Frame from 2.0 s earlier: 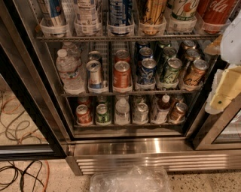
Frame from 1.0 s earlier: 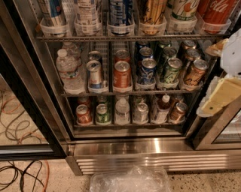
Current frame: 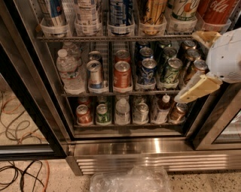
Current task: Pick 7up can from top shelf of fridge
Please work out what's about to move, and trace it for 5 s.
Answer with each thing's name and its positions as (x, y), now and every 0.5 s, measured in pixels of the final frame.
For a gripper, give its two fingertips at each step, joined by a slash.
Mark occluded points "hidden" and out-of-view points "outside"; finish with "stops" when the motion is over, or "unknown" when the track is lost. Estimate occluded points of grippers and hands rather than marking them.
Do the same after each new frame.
robot gripper with yellow fingers: (176, 100)/(193, 35) (171, 101)/(193, 38) (155, 103)/(192, 50) (137, 109)/(180, 64) (132, 103)/(178, 59) (140, 95)/(190, 57) (165, 78)/(224, 55) (171, 82)/(231, 61) (168, 80)/(226, 59) (164, 78)/(224, 57) (158, 73)/(220, 53)

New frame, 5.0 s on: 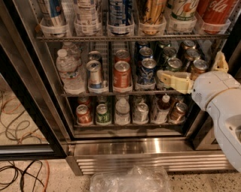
robot gripper with yellow fingers: (158, 73)/(220, 53) (154, 75)/(216, 52) (151, 77)/(212, 51) (145, 78)/(207, 51) (137, 80)/(199, 52) (132, 70)/(198, 50) (136, 63)/(204, 50) (139, 59)/(208, 47) (145, 52)/(216, 42) (147, 49)/(218, 42) (148, 46)/(218, 40)

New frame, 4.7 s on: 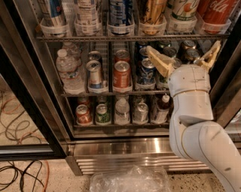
robot gripper with yellow fingers: (148, 48)/(218, 42) (148, 45)/(217, 38) (147, 42)/(217, 35) (150, 37)/(222, 33) (154, 32)/(228, 29) (153, 30)/(226, 29) (152, 31)/(225, 27) (150, 32)/(223, 25) (155, 29)/(217, 24) (160, 26)/(212, 22) (161, 25)/(211, 21)

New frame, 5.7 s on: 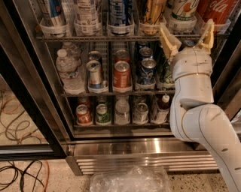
robot gripper with yellow fingers: (162, 24)/(211, 21) (164, 21)/(207, 17) (168, 17)/(204, 14) (167, 15)/(213, 12) (167, 14)/(213, 11) (166, 14)/(209, 11) (174, 8)/(201, 6) (168, 6)/(207, 4) (168, 0)/(210, 0) (170, 0)/(207, 0) (172, 0)/(204, 0)

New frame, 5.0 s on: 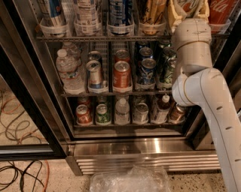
white and green 7up can: (186, 9) (188, 5) (190, 2) (191, 0) (192, 0) (193, 0) (194, 0) (193, 2) (190, 10) (186, 23) (184, 27)
robot gripper with yellow fingers: (172, 0)/(204, 0) (173, 0)/(205, 0) (175, 0)/(207, 0) (176, 0)/(208, 0) (176, 0)/(209, 0) (177, 0)/(210, 0) (178, 0)/(211, 0) (176, 0)/(211, 0) (172, 1)/(209, 0) (168, 22)/(203, 11) (165, 29)/(201, 14)

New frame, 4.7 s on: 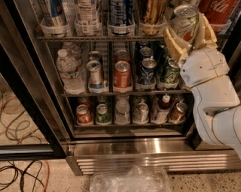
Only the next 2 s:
white and green 7up can: (185, 27) (183, 27) (183, 30) (174, 39) (157, 57)
robot gripper with yellow fingers: (166, 29)/(201, 14) (165, 29)/(200, 14) (165, 33)/(200, 17) (156, 43)/(190, 22) (140, 61)/(173, 34)

